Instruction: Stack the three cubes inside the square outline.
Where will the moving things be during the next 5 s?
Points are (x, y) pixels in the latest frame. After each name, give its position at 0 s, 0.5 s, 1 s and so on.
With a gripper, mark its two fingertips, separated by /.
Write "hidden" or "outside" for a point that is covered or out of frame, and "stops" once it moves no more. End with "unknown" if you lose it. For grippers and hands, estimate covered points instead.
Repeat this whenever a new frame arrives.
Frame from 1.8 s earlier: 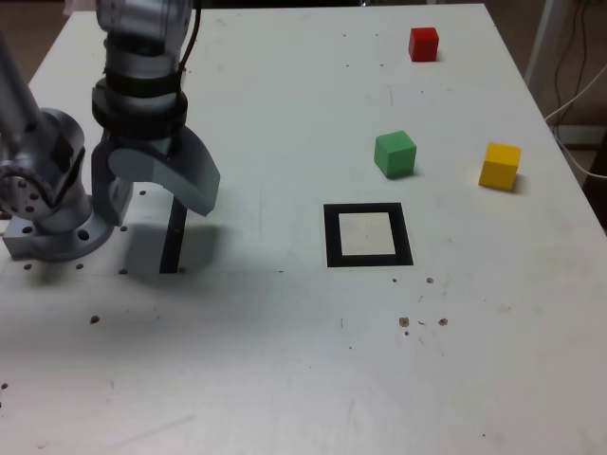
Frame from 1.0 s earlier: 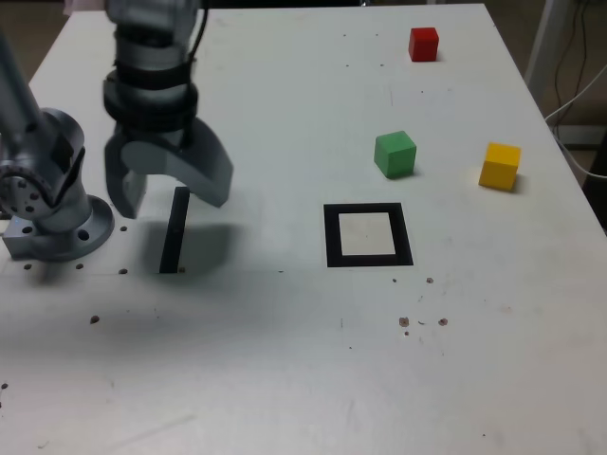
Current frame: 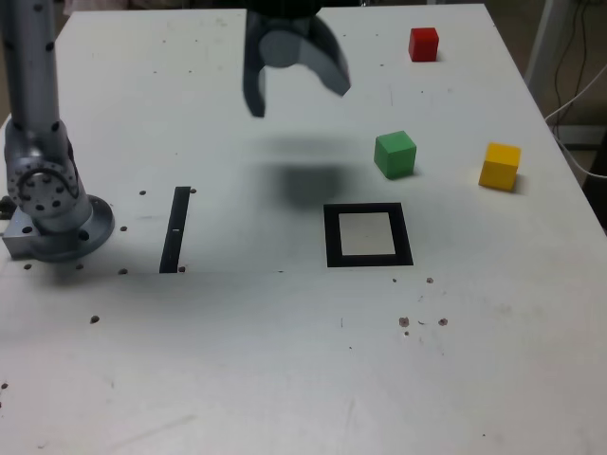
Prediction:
gripper: (340, 115)/(262, 107) (379, 77)/(308, 71) (400, 60)/(334, 57) (425, 46)/(363, 48) (450, 26)/(390, 36) (463, 36)/(405, 49) (463, 35)/(409, 48) (450, 43)/(410, 51) (435, 44)/(418, 48) (436, 42)/(420, 45) (431, 35)/(415, 38)

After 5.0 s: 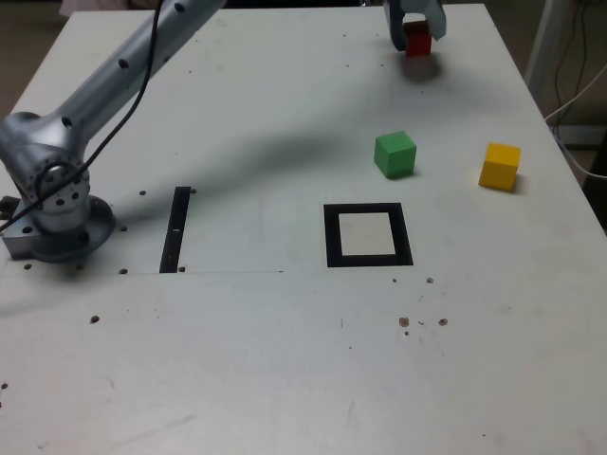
red cube: (416, 38) (416, 31) (398, 15) (379, 8) (365, 50) (351, 91) (345, 137) (348, 179) (356, 203) (362, 214) (366, 221)
gripper: (431, 35)/(415, 38) (430, 30)/(412, 32) (429, 6)/(409, 8) outside (360, 20)/(337, 20) (356, 78)/(332, 77) (359, 141)/(335, 140) (366, 186)/(342, 185) (371, 207)/(347, 206) (385, 220)/(358, 219) (431, 224)/(347, 220)

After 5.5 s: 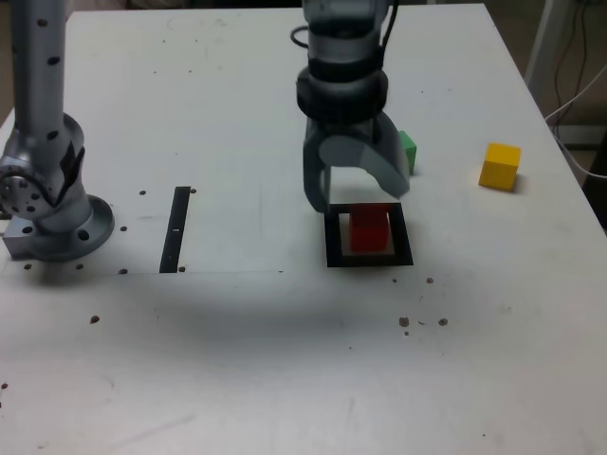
yellow cube: (500, 166) (500, 166) (500, 166) (500, 166) (500, 166) (496, 166) (493, 165) (489, 165) (476, 154) (442, 138) (413, 144)
gripper: (413, 202)/(329, 198) (448, 160)/(364, 152) (499, 160)/(416, 148) (539, 162)/(457, 151) (541, 164)/(463, 151) (537, 176)/(462, 159) (518, 180)/(472, 169) (497, 172)/(475, 167) (489, 171)/(468, 165) (456, 143)/(433, 138) (405, 147)/(380, 144)

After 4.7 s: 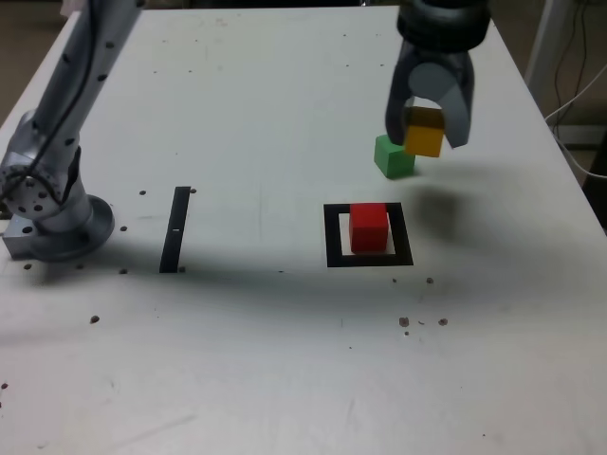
yellow cube: (424, 132) (406, 153) (387, 174) (369, 195) (368, 202) stops
gripper: (437, 142)/(414, 137) (389, 156)/(365, 153) (368, 183)/(343, 181) (379, 205)/(354, 203) (431, 216)/(347, 206) (426, 213)/(341, 204) (409, 165)/(327, 158) (434, 151)/(356, 144) (441, 159)/(370, 153) (430, 166)/(374, 160) (397, 159)/(377, 157)

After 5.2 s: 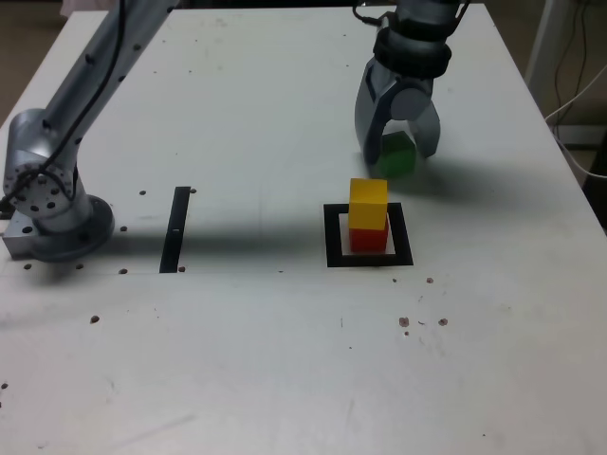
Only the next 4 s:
green cube: (396, 155) (394, 155) (376, 126) (371, 131) (371, 150) (372, 168) (372, 174) stops
gripper: (396, 159)/(377, 157) (398, 156)/(379, 154) (383, 126)/(362, 124) (372, 130)/(348, 128) (374, 158)/(348, 155) (398, 179)/(351, 172) (436, 185)/(346, 173) (415, 149)/(323, 143) (324, 145)/(234, 139)

